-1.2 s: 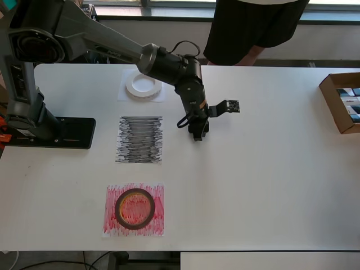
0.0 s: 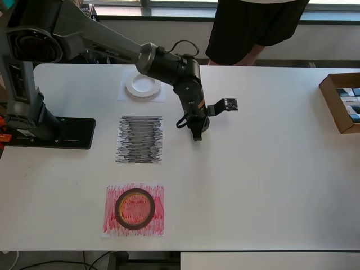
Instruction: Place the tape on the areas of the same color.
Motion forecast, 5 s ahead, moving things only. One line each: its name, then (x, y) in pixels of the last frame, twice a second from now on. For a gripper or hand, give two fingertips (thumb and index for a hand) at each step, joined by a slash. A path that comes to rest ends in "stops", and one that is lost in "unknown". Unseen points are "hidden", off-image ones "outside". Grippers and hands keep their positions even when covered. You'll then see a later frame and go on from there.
small black tape roll: (200, 124) (175, 115) (153, 121) (148, 126) (147, 130) (146, 133) (146, 134) (145, 137) stops
robot's right gripper: (200, 127)/(201, 129) (178, 118)/(178, 119) (154, 124)/(155, 126) (149, 133)/(149, 134) (147, 137)/(148, 139) (148, 136)/(149, 137) (147, 136)/(149, 138) (146, 135)/(150, 140) (159, 111)/(162, 116) (132, 64)/(132, 64) (91, 63)/(91, 63)

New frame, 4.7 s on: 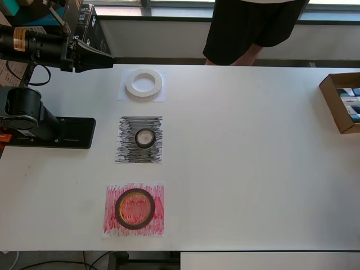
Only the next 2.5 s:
human hand: outside outside (174, 33)/(171, 36) (168, 34)/(165, 36) (185, 19)/(181, 21) (195, 8)/(191, 11)
robot's right gripper: (111, 61)/(112, 61) (85, 66)/(84, 66) (89, 73)/(89, 73) (95, 78)/(95, 78) (97, 83)/(97, 83) (97, 83)/(97, 83)

